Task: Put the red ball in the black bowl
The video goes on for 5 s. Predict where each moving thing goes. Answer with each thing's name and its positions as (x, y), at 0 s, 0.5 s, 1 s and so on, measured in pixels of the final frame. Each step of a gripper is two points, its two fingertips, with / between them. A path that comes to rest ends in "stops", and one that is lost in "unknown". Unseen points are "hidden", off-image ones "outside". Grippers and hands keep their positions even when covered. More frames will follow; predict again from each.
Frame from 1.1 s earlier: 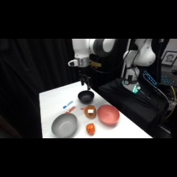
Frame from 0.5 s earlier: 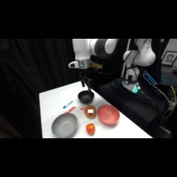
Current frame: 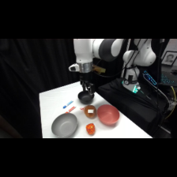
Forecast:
red speckled ball: (90, 129) (90, 129) (90, 129) (90, 129) (90, 129) (90, 129) (90, 129) (90, 127) (89, 124) (87, 113) (82, 100)
gripper: (85, 91)/(91, 97) (86, 98)/(93, 105) (87, 107)/(94, 116) (88, 114)/(95, 124) (89, 121)/(96, 131) (89, 123)/(95, 133) (90, 126)/(93, 132) (90, 128)/(91, 129) (90, 123)/(91, 124) (87, 112)/(88, 113) (83, 100)/(83, 101)

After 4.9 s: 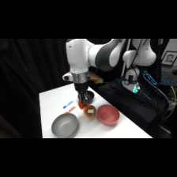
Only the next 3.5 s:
red speckled ball: (83, 104) (83, 96) (83, 91) (84, 87) (85, 88) (86, 91) (86, 94) (87, 97)
gripper: (83, 103)/(84, 104) (82, 95)/(82, 95) (83, 90)/(83, 90) (84, 88)/(84, 88) (85, 89)/(86, 89) (86, 91)/(86, 92) (86, 91)/(86, 94) (85, 88)/(86, 92)

